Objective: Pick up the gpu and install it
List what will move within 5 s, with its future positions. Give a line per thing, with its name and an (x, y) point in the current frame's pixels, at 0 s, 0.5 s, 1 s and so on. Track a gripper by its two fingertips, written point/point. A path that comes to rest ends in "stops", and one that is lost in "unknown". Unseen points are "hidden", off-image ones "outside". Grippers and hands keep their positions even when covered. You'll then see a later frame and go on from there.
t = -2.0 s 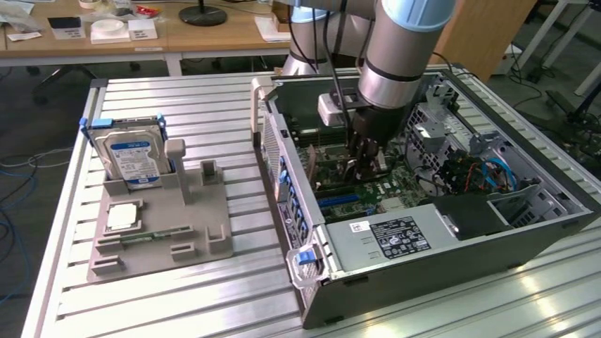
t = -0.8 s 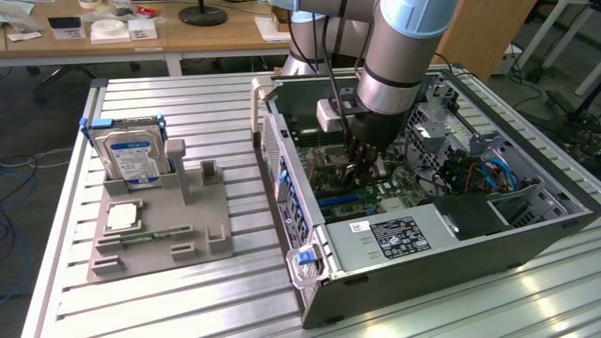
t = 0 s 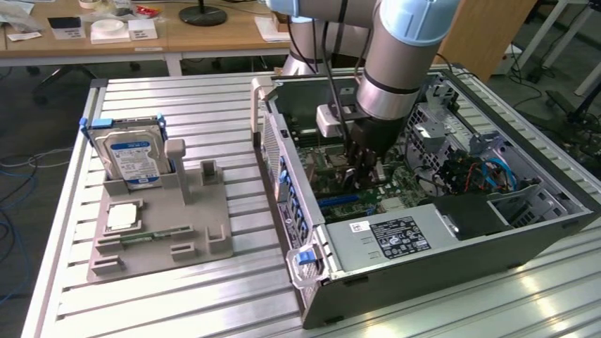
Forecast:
gripper: (350, 184)/(354, 192) (349, 186)/(352, 194) (346, 188)/(350, 196) (345, 189)/(348, 197) (343, 190)/(347, 198) stops

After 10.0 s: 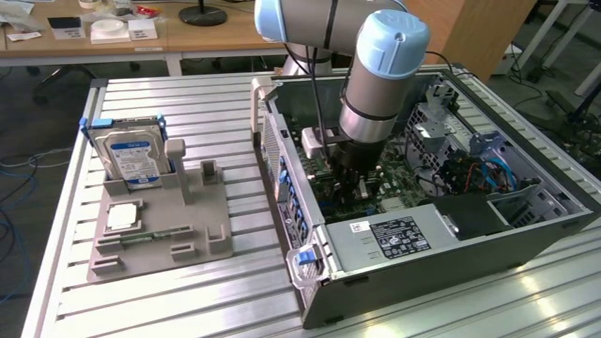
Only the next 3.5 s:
gripper: (337, 198)/(341, 206) (337, 198)/(341, 206) (337, 198)/(341, 206) (337, 197)/(341, 208) (337, 195)/(342, 206) (340, 188)/(344, 199) (342, 180)/(347, 191) (345, 172)/(350, 183)

